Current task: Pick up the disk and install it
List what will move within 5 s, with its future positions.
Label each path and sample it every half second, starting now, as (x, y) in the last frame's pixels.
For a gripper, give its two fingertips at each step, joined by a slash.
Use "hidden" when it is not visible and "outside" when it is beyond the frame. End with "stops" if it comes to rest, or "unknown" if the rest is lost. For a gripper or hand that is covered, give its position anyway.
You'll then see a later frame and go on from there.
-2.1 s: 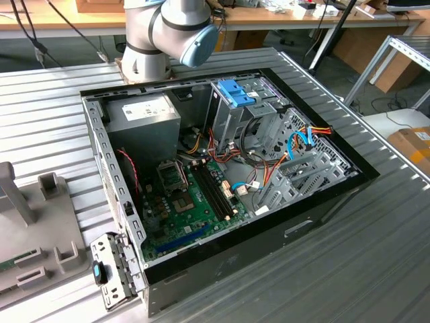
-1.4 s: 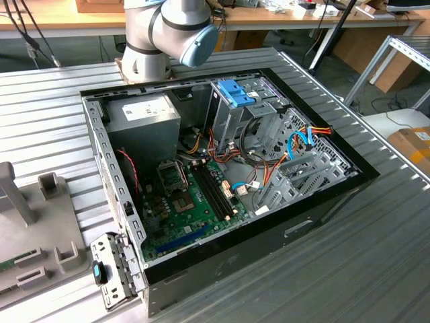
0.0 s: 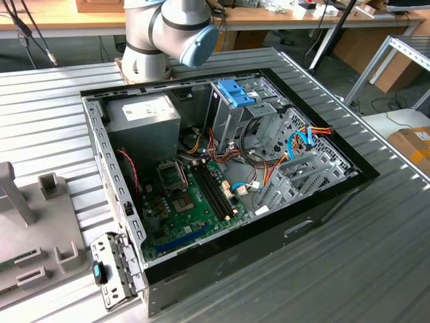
hard disk in blue caddy: hidden hidden hidden hidden hidden hidden (4, 83) (6, 70) (8, 65) (10, 61) (13, 58)

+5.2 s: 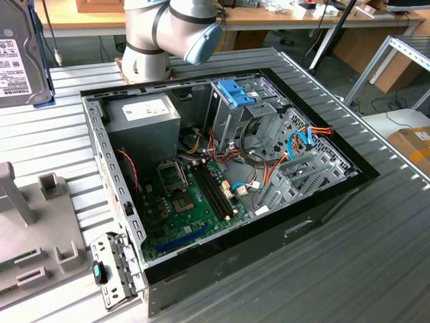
hard disk in blue caddy: (13, 57) (17, 54) (26, 53) (37, 50) (46, 50) (56, 48) (65, 47) (79, 46) (96, 45) (113, 44) (130, 43)
gripper: outside outside outside outside (9, 3)/(12, 15) (22, 3)/(26, 15) (36, 2)/(40, 14) (54, 2)/(59, 13) (75, 2)/(81, 13) (93, 1)/(99, 12) (111, 1)/(118, 11)

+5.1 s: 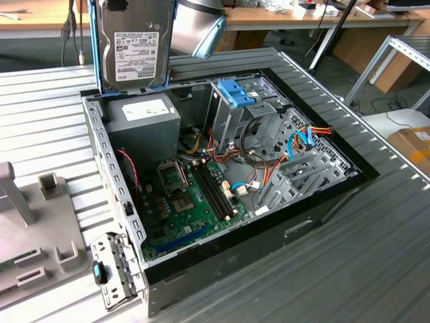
hard disk in blue caddy: (133, 43) (135, 43) (138, 42) (142, 42) (145, 42) (149, 41) (153, 41) (153, 41) (154, 41) (156, 41) (161, 40)
gripper: (111, 1)/(118, 11) (111, 1)/(118, 11) (118, 1)/(124, 11) (126, 1)/(133, 11) (128, 1)/(135, 11) (128, 1)/(135, 11) (131, 1)/(139, 11) (132, 1)/(139, 10) (132, 1)/(140, 10) (135, 0)/(142, 10) (144, 0)/(151, 10)

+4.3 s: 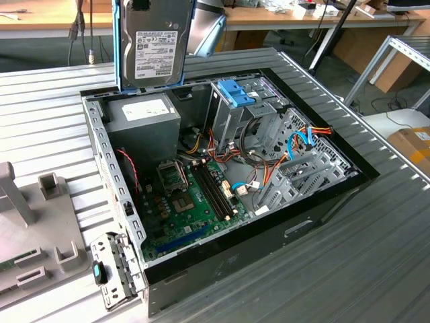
hard disk in blue caddy: (154, 41) (159, 41) (164, 40) (169, 41) (174, 45) (178, 50) (181, 54) (184, 54) (186, 54) (188, 54) (190, 55)
gripper: (134, 1)/(141, 10) (141, 0)/(148, 10) (148, 0)/(155, 10) (150, 2)/(158, 12) (155, 7)/(163, 17) (159, 12)/(167, 23) (161, 16)/(170, 26) (162, 16)/(170, 26) (162, 16)/(170, 27) (164, 15)/(173, 26) (172, 17)/(181, 28)

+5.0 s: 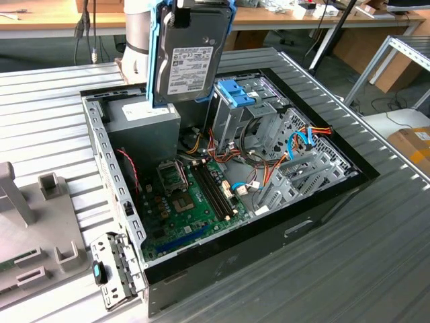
hard disk in blue caddy: (190, 55) (193, 57) (196, 59) (200, 61) (204, 67) (209, 72) (214, 77) (220, 80) (226, 83) (232, 87) (238, 89)
gripper: (172, 17)/(181, 28) (178, 21)/(187, 32) (181, 24)/(191, 35) (181, 24)/(191, 35) (181, 24)/(191, 35) (188, 32)/(198, 44) (195, 40)/(206, 53) (196, 40)/(206, 53) (210, 44)/(221, 57) (219, 52)/(231, 66) (224, 52)/(236, 66)

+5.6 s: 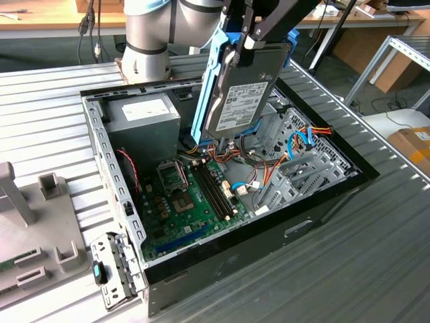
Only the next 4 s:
hard disk in blue caddy: (244, 88) (251, 90) (254, 91) (255, 92) (255, 92) (255, 91) (257, 91) (260, 95) (267, 104)
gripper: (231, 51)/(243, 65) (237, 52)/(249, 65) (241, 55)/(254, 69) (241, 55)/(254, 69) (241, 55)/(254, 69) (241, 55)/(254, 69) (244, 55)/(257, 69) (247, 59)/(260, 74) (255, 67)/(269, 83)

